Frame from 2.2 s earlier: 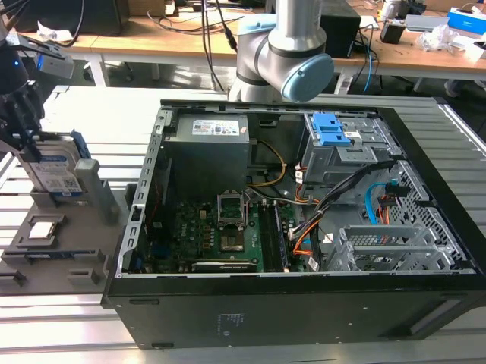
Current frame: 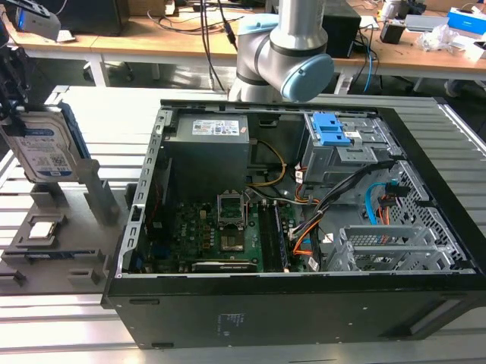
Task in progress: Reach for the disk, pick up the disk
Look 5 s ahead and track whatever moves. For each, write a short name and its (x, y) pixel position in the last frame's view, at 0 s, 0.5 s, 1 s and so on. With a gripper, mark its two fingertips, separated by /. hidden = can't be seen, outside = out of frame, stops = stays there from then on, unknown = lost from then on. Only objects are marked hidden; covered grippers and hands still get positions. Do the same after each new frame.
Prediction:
hard disk in blue caddy: (46, 145) (43, 140) (41, 134) (39, 130) (37, 127) (36, 123) (34, 118) (29, 108) (26, 100) (22, 93) (19, 86)
black two-finger gripper: (15, 135)/(21, 128) (12, 130)/(17, 123) (9, 124)/(14, 117) (6, 119)/(11, 112) (4, 115)/(9, 108) (2, 111)/(7, 105) (1, 106)/(4, 99) (0, 97)/(1, 90) outside outside outside

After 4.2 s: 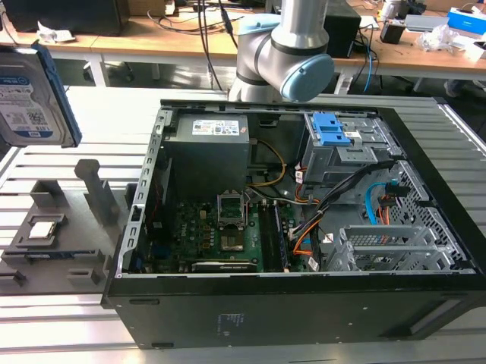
hard disk in blue caddy: (24, 97) (21, 90) (18, 83) (15, 76) (12, 69) (9, 61) (7, 51) (4, 42) (2, 32) (1, 22) (0, 13)

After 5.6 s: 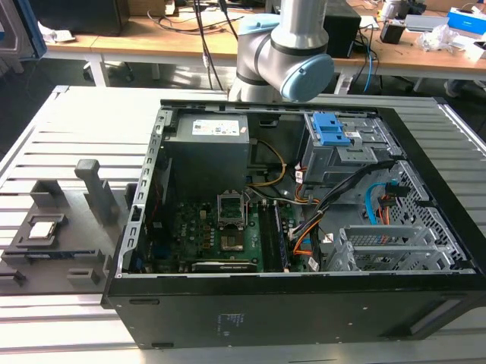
hard disk in blue caddy: (0, 4) (0, 3) (0, 2) (1, 2) (6, 2) (15, 5) (26, 8) (36, 13) (47, 17) (58, 21) (68, 25)

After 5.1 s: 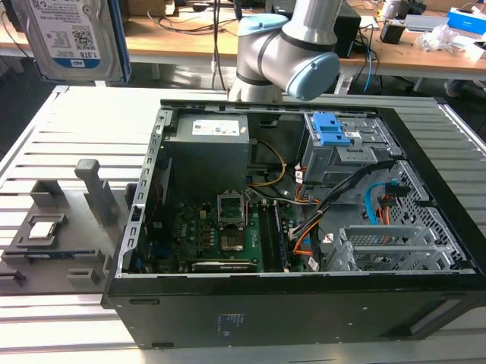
hard disk in blue caddy: (70, 26) (80, 29) (87, 32) (95, 35) (102, 38) (109, 41) (115, 44) (122, 46) (129, 49) (135, 51) (141, 53)
black two-finger gripper: outside outside outside outside outside (74, 5)/(79, 0) (81, 8)/(86, 2) (89, 11)/(94, 4) (98, 14)/(102, 7) (105, 17)/(108, 10) (112, 20)/(115, 13)

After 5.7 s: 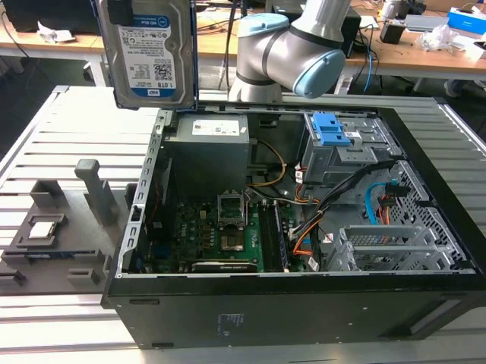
hard disk in blue caddy: (149, 57) (155, 59) (159, 58) (162, 56) (167, 58) (172, 60) (180, 63) (187, 66) (193, 70) (199, 74) (204, 77)
black two-finger gripper: (121, 24)/(125, 17) (128, 28)/(131, 20) (133, 29)/(136, 22) (137, 30)/(140, 22) (143, 35)/(145, 27) (149, 40)/(151, 32) (158, 44)/(160, 37) (165, 49)/(167, 41) (172, 53)/(174, 45) (179, 57)/(180, 49) (185, 60)/(186, 52)

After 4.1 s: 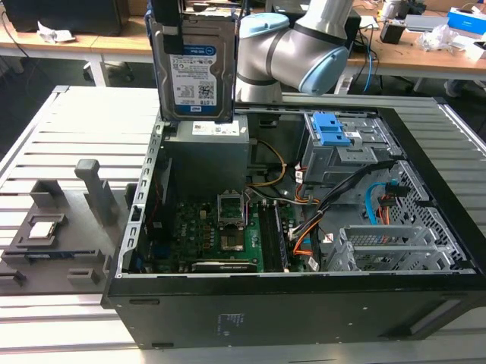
hard disk in blue caddy: (194, 71) (200, 74) (205, 77) (210, 80) (215, 83) (223, 86) (236, 88) (246, 88) (254, 89) (256, 90) (257, 93)
black two-finger gripper: (174, 54)/(175, 46) (180, 58)/(181, 50) (186, 60)/(187, 53) (191, 63)/(192, 56) (197, 67)/(198, 60) (206, 71)/(207, 64) (219, 73)/(220, 65) (230, 73)/(230, 66) (238, 74)/(238, 67) (241, 75)/(241, 67) (242, 78)/(242, 71)

